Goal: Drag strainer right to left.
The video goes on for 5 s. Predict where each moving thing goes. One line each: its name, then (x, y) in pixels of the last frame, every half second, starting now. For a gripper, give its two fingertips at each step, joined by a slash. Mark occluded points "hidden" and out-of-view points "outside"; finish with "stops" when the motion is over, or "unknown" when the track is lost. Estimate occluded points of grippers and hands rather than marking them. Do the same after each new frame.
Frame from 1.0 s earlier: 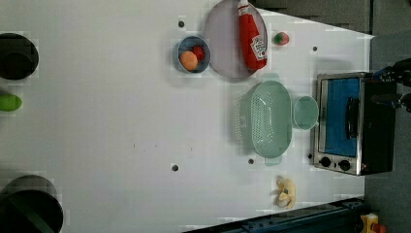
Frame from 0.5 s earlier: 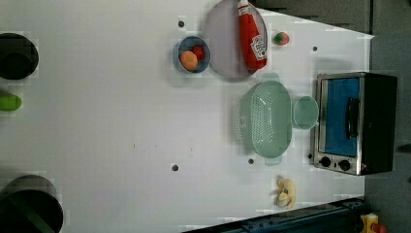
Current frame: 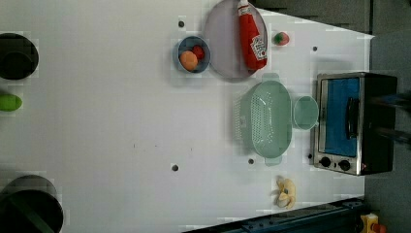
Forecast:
green strainer: (263, 120) (263, 120) (261, 119) (258, 118) (256, 118) (255, 121) (244, 126) (230, 129) (215, 131) (200, 132) (185, 132)
black robot gripper: (369, 100)/(372, 130) (272, 126)/(283, 151) (260, 119)/(269, 146) (248, 113)/(254, 140) (242, 109)/(247, 137) (241, 111)/(247, 141) (229, 114)/(234, 145) (214, 114)/(217, 147) (199, 114)/(201, 149) (181, 114)/(183, 148) (163, 113)/(166, 148)

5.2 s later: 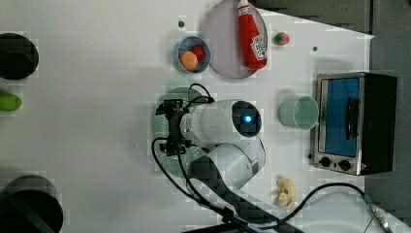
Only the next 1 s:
green strainer: (179, 132) (169, 133) (161, 133)
black robot gripper: (155, 113)/(159, 148) (143, 118)/(148, 153) (134, 122)/(139, 156)

